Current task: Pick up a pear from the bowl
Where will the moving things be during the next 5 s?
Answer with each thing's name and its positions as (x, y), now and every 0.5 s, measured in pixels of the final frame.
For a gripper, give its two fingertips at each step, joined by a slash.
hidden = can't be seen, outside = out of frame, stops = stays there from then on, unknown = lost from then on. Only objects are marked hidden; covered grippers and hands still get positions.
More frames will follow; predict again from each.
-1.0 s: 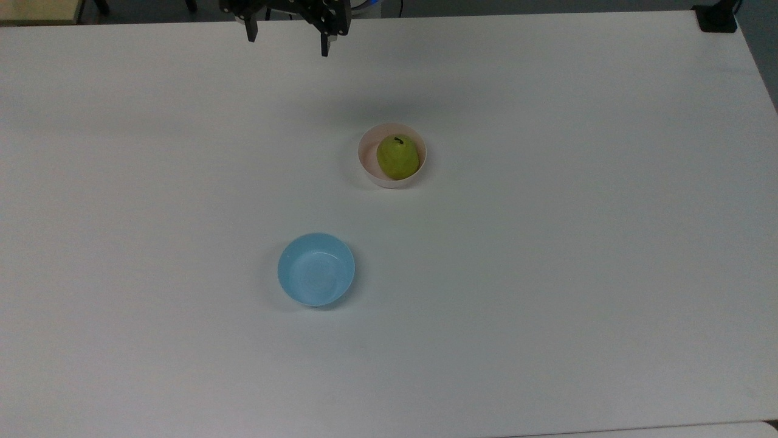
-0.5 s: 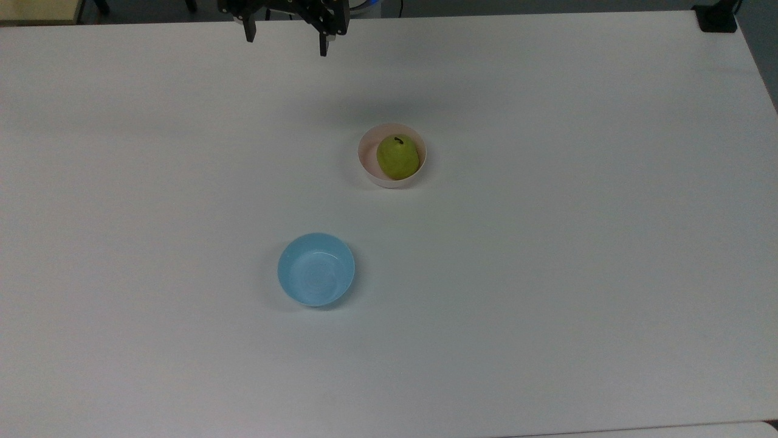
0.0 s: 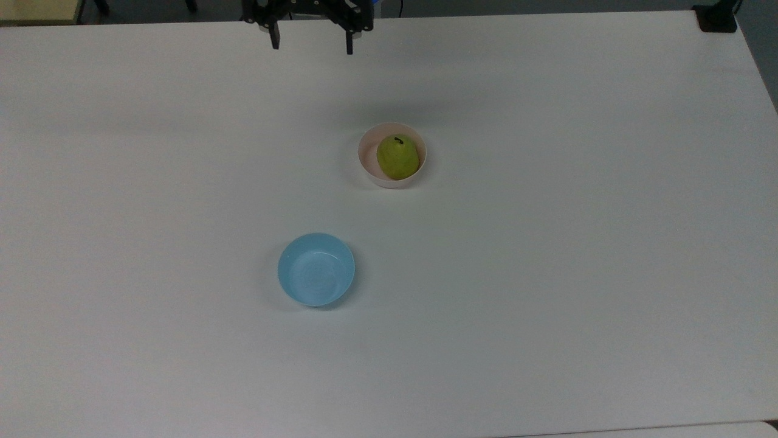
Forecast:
green pear: (397, 157) (397, 157) (397, 157) (397, 157) (397, 157) (397, 157) (397, 158) (398, 153) (387, 119) (307, 104) (247, 138)
black two-finger gripper: (276, 49)/(350, 55) (337, 62)/(408, 58) (360, 94)/(422, 88) (365, 125)/(422, 118) (372, 144)/(425, 137) (372, 155)/(422, 149) (375, 158)/(417, 152) (376, 152)/(418, 146) (364, 118)/(409, 113) (281, 102)/(331, 100) (224, 135)/(269, 136)

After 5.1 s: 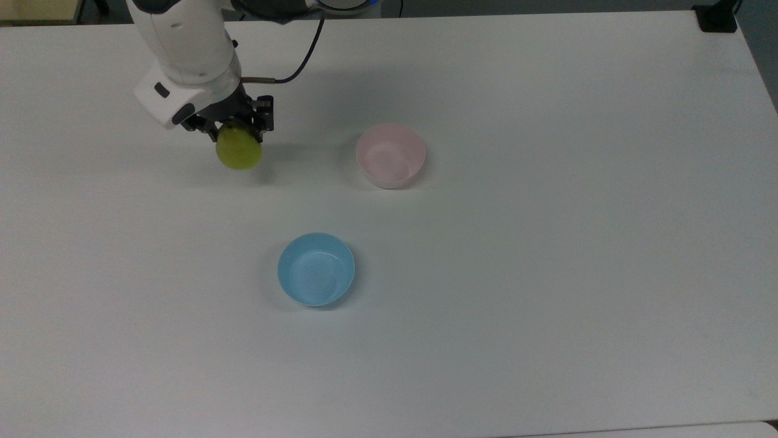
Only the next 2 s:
green pear: (238, 145) (233, 156) stops
black two-finger gripper: (215, 141)/(260, 142) (210, 151)/(255, 152) (201, 150)/(253, 151) (199, 120)/(263, 121) (273, 75)/(343, 84)

